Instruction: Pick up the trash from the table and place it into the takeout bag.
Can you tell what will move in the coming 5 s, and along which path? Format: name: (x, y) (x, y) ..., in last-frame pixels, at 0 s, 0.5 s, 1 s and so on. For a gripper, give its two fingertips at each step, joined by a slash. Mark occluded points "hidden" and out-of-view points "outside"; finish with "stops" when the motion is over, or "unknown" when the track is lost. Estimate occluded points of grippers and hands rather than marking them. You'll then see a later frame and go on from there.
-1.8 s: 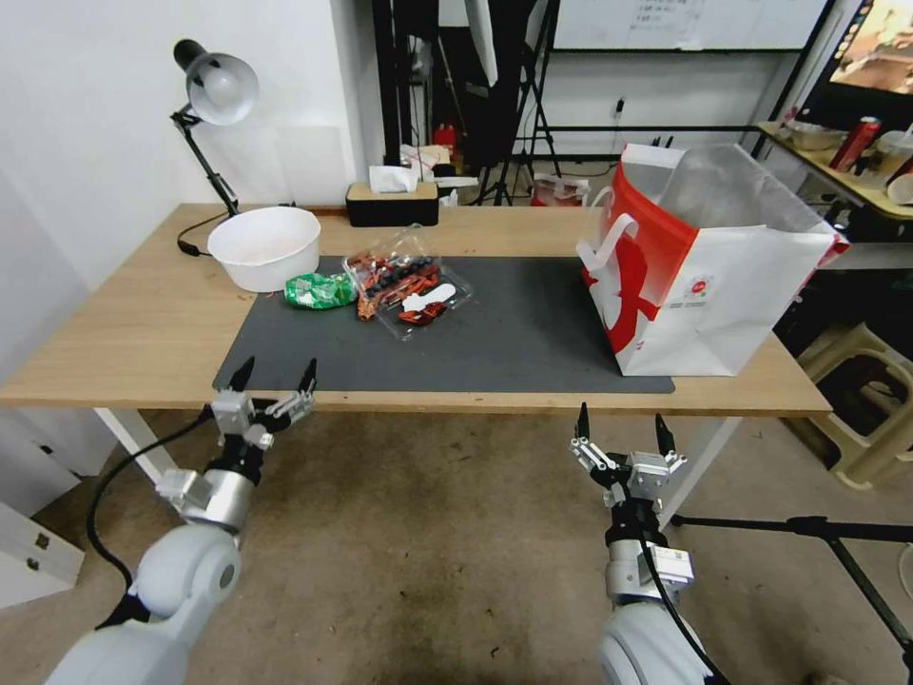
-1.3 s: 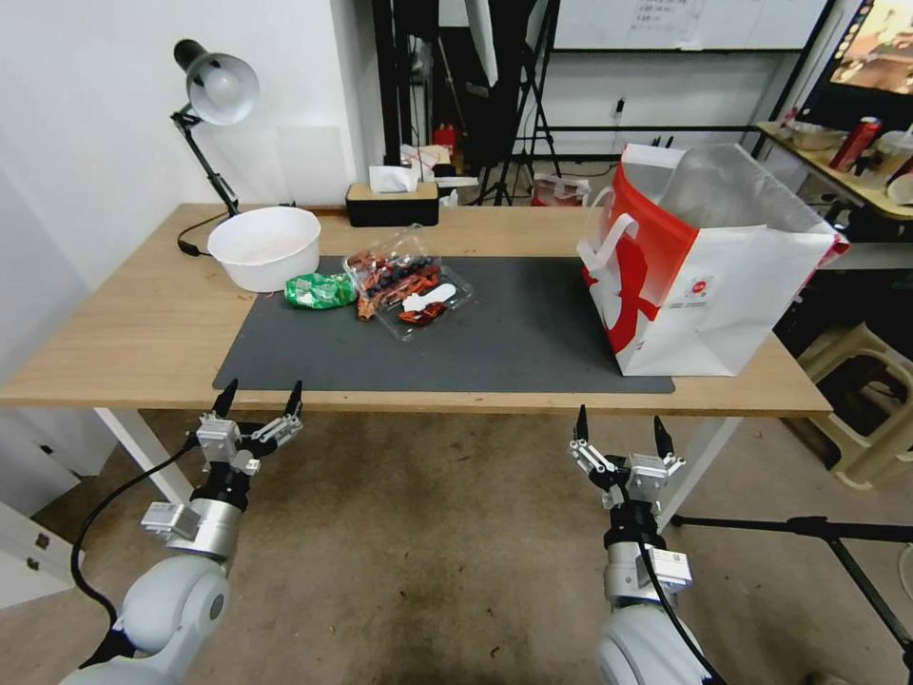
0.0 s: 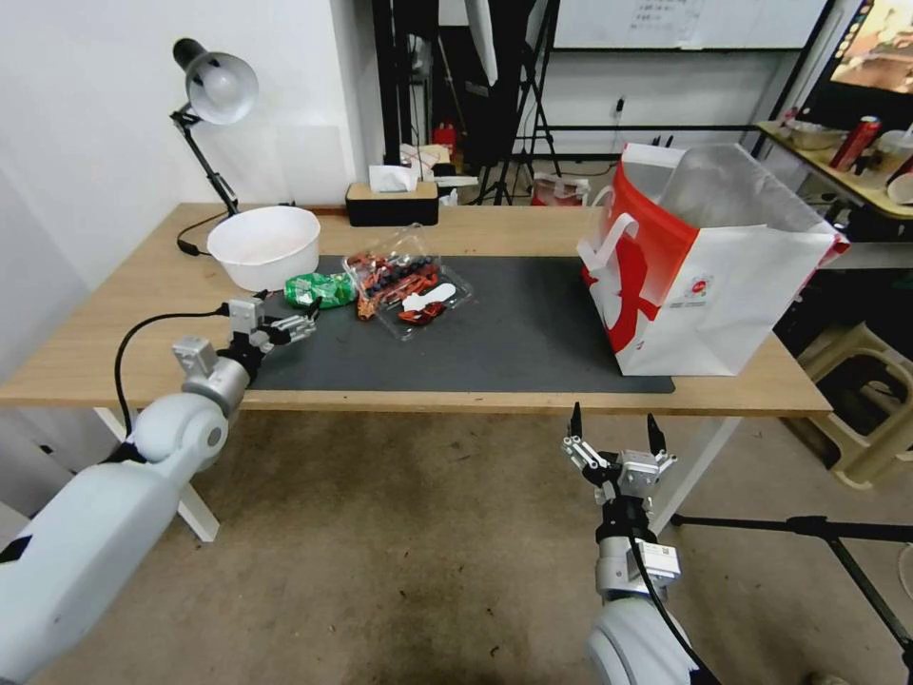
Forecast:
crushed green can: (320, 291) (320, 291) (320, 291) (320, 291) (320, 291) (320, 290) (319, 286) (309, 280) (354, 240) (447, 188) (593, 133)
robot's left gripper: (265, 292)/(318, 299) (294, 284)/(340, 307) (308, 260)/(342, 299) (314, 266)/(338, 309) (312, 265)/(333, 307) (320, 272)/(334, 308) (320, 286)/(326, 301) (313, 277)/(318, 291) (318, 246)/(325, 262) (455, 192)/(464, 208) (587, 138)/(596, 156)

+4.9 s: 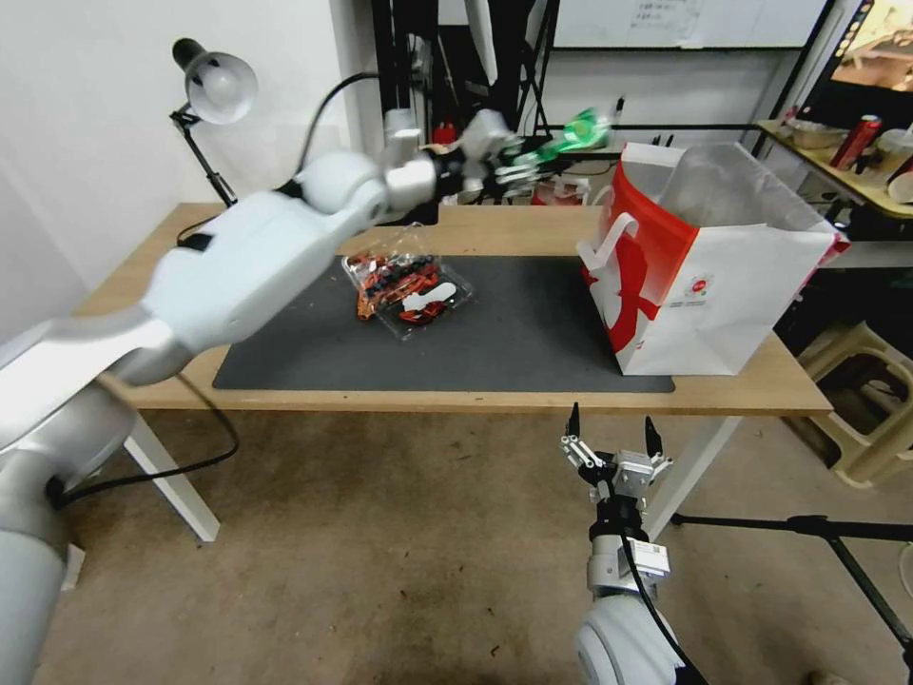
crushed green can: (573, 137) (672, 117) (695, 146) hidden hidden hidden hidden hidden hidden hidden hidden
robot's left gripper: (561, 145)/(571, 162) (653, 123)/(663, 142) (740, 129)/(750, 149) (708, 131)/(733, 175) (600, 108)/(640, 156) (491, 123)/(538, 152) (385, 150)/(435, 169) (310, 220)/(362, 234) (263, 260)/(318, 270) (244, 304)/(302, 312) (214, 342)/(275, 345)

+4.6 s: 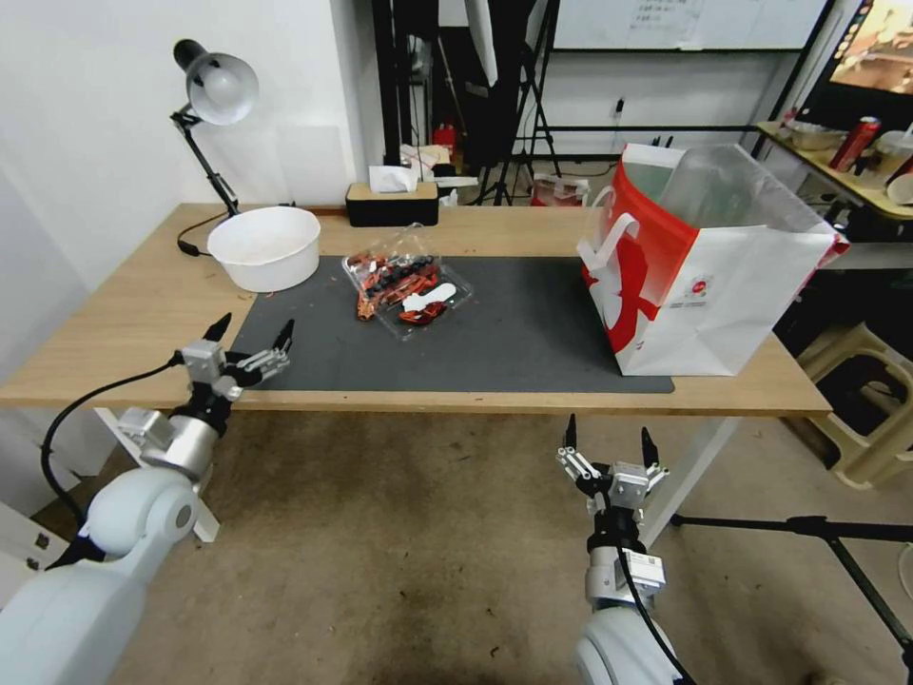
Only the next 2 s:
robot's left gripper: (234, 314)/(293, 321) (212, 352)/(273, 354) (210, 394)/(271, 396) (203, 395)/(266, 397) unknown

